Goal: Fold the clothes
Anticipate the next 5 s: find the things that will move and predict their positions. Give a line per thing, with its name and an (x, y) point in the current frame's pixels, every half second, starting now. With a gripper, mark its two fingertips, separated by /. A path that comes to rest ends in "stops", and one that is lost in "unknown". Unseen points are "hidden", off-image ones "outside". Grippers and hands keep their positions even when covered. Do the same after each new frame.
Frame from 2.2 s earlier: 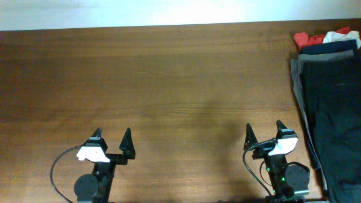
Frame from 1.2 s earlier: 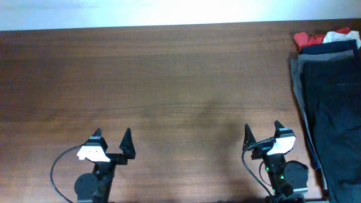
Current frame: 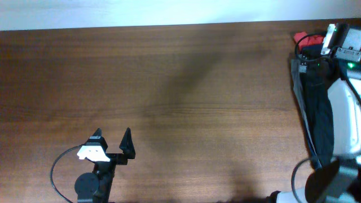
dark green shorts: (338, 130) (338, 130) (289, 125) (240, 120) (201, 116) (201, 116) (196, 115) (172, 110) (152, 106) stops
robot's left gripper: (98, 129)/(126, 128) (98, 129)/(126, 128) (98, 129)/(126, 128) (98, 129)/(126, 128) (89, 123)/(119, 122) (100, 60)/(131, 64) (123, 102)/(145, 99) (127, 110)/(127, 110) (70, 109)/(95, 96) (77, 111)/(99, 101) (103, 116)/(106, 114)
robot's right gripper: (309, 60)/(343, 63) (304, 89)/(325, 89) (325, 76)/(325, 76) (182, 71)/(182, 71) (240, 64)/(272, 63) (243, 59)/(274, 60) (240, 60)/(271, 60) (240, 60)/(271, 60) (231, 60)/(260, 63) (231, 59)/(261, 61) (232, 58)/(262, 60)

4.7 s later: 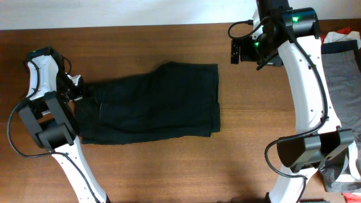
dark green shorts: (152, 106) (156, 105) (119, 77) (109, 79) (114, 83) (139, 103) (151, 125) (151, 125) (155, 125) (159, 121) (199, 118)
robot's left gripper: (73, 114)/(96, 105) (97, 112)/(97, 112) (91, 74)/(92, 74) (65, 79)/(65, 79) (65, 79)/(65, 79) (87, 118)/(87, 117) (81, 121)/(94, 115) (60, 131)/(79, 118) (92, 130)/(93, 130) (114, 101)/(114, 101) (188, 94)/(188, 94)
robot's right gripper: (232, 59)/(262, 61) (232, 58)/(262, 60) (224, 52)/(250, 54) (142, 85)/(160, 78) (165, 99)/(165, 99) (200, 104)/(200, 104) (215, 133)/(243, 133) (222, 126)/(250, 124) (223, 122)/(251, 120) (216, 111)/(242, 108) (221, 119)/(224, 119)

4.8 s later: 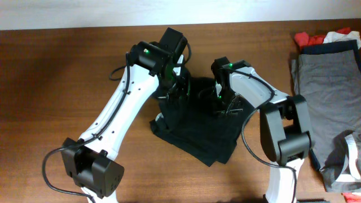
dark green shorts: (200, 117) (198, 119) (197, 121) (193, 115) (178, 102) (66, 67) (63, 59) (59, 54) (58, 57) stops
robot's left gripper: (180, 94)/(180, 94) (185, 95)/(185, 95) (193, 110)/(217, 114) (162, 101)/(179, 101) (159, 84)/(159, 84) (58, 78)/(57, 69) (33, 81)/(33, 80) (44, 87)/(42, 73) (66, 46)/(66, 46) (82, 79)/(82, 79) (29, 79)/(30, 78)
robot's right gripper: (219, 117)/(226, 117) (201, 116)/(203, 115) (235, 67)/(260, 72) (233, 71)/(258, 78) stops

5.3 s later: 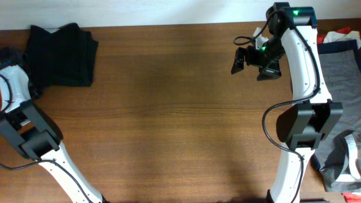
robot's left gripper: (33, 96)/(33, 96) (38, 75)/(38, 75) (0, 68)/(14, 58) (46, 89)/(46, 89) (37, 80)/(46, 74) (57, 69)/(91, 56) (57, 69)/(91, 56) (57, 69)/(91, 56) (57, 69)/(91, 56) (63, 80)/(95, 68) (83, 127)/(113, 123)
robot's right gripper: (233, 72)/(257, 79) (225, 75)/(250, 80) (250, 62)/(279, 68) (255, 63)/(286, 67) (256, 62)/(287, 68) (286, 122)/(324, 133) (290, 123)/(325, 132) (266, 115)/(292, 116) (257, 121)/(284, 123) stops

